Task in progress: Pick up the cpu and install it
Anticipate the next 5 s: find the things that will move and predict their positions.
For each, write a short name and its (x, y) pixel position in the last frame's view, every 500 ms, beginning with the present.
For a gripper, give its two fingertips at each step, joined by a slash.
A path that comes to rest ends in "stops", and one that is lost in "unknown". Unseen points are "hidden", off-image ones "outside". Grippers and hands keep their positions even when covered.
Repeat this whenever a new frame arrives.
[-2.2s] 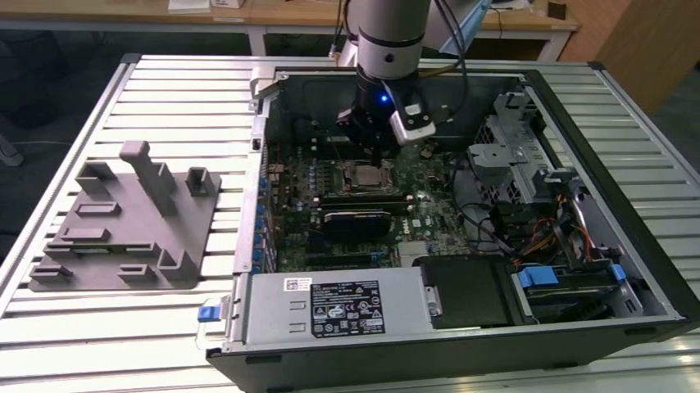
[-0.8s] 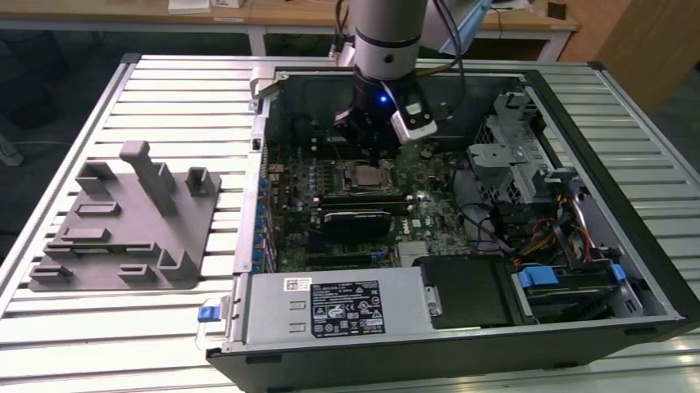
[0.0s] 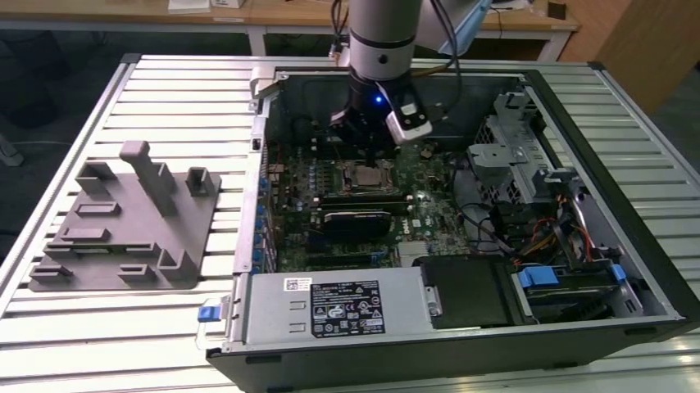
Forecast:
gripper: (369, 164)/(369, 163) (367, 164)/(367, 164) (364, 164)/(364, 164) (362, 165)/(361, 165) (359, 167)/(359, 167) (355, 169)/(354, 169) (352, 172)/(352, 172) stops

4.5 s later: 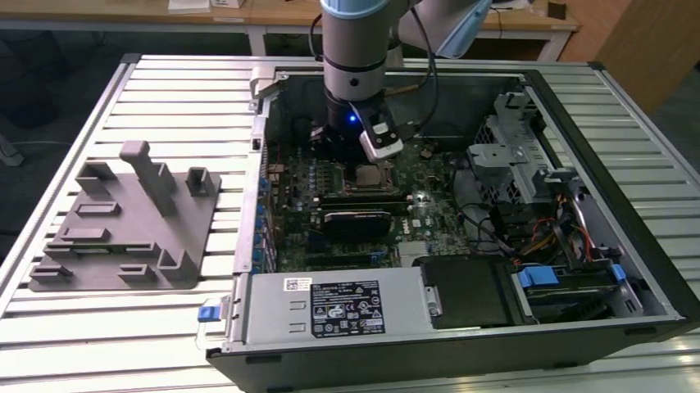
gripper: (350, 176)/(350, 176) (350, 176)/(350, 176) (350, 175)/(349, 175) (350, 175)/(349, 175) (350, 174)/(349, 174) (350, 173)/(350, 173) (350, 168)/(350, 168) (351, 165)/(350, 165) (355, 165)/(354, 165) (363, 166)/(363, 166) (369, 166)/(369, 166)

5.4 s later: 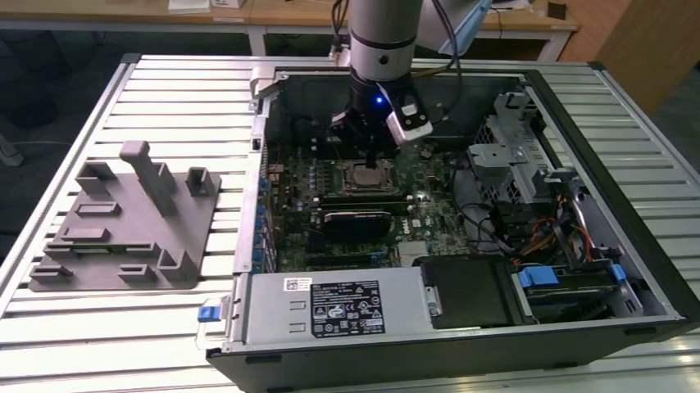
gripper: (370, 165)/(369, 165) (370, 162)/(370, 162) (370, 161)/(370, 161) (370, 161)/(370, 161) (369, 161)/(369, 161) (360, 161)/(360, 161) (351, 162)/(350, 162) (341, 162)/(341, 162) (336, 161)/(335, 161) (331, 161)/(331, 161) (327, 159)/(326, 159)

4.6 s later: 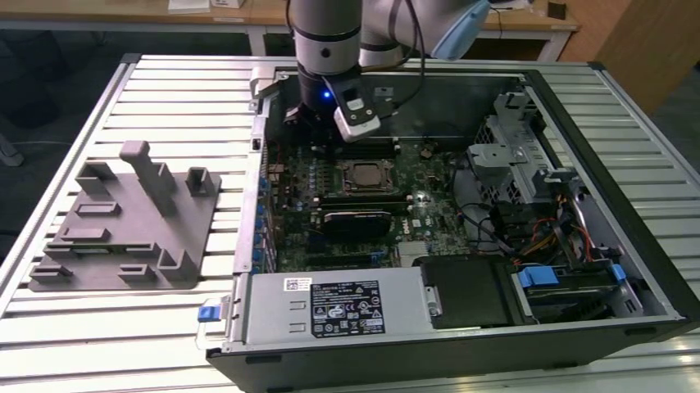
thin metal CPU socket lever: (329, 156) (329, 156) (330, 155) (330, 154) (332, 152) (333, 151) (335, 150) (336, 149) (337, 149) (340, 148) (343, 147)
gripper: (330, 161)/(330, 161) (326, 159)/(326, 159) (323, 156)/(323, 156) (323, 153)/(322, 153) (323, 150)/(322, 150) (321, 148)/(320, 148) (320, 141)/(320, 141) (320, 135)/(319, 135) (320, 135)/(320, 135) (324, 135)/(324, 135) (329, 135)/(329, 135)

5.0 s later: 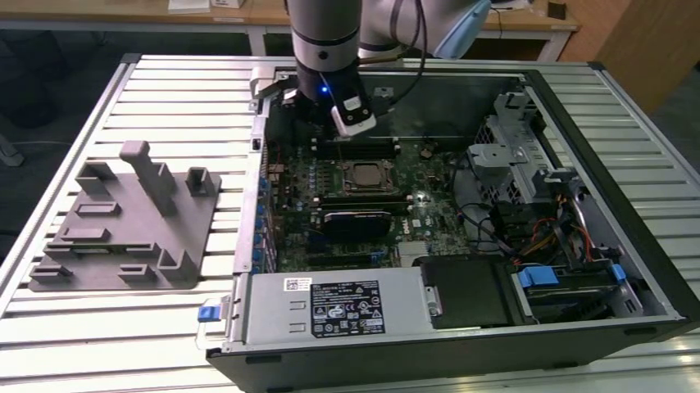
thin metal CPU socket lever: (343, 147) (347, 147) (349, 147) (351, 147) (357, 148) (361, 151) stops
gripper: (329, 135)/(329, 135) (334, 136)/(334, 136) (336, 137)/(336, 137) (338, 137)/(337, 137) (343, 137)/(343, 137) (348, 137)/(348, 137) (349, 139)/(349, 139) (352, 139)/(352, 139) stops

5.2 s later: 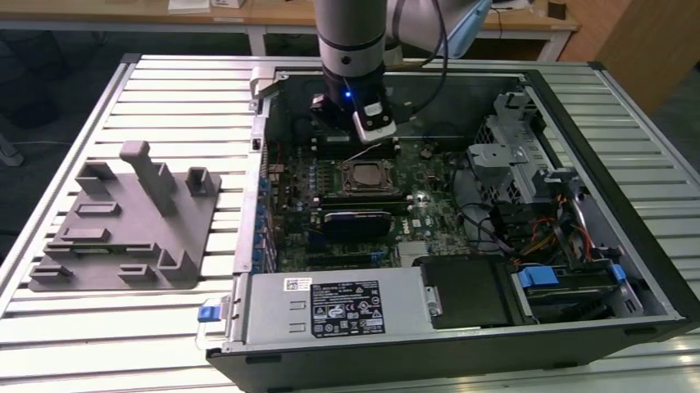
gripper: (356, 142)/(355, 142) (357, 143)/(357, 143) (360, 145)/(359, 145) (362, 146)/(362, 146) (365, 146)/(365, 146) stops

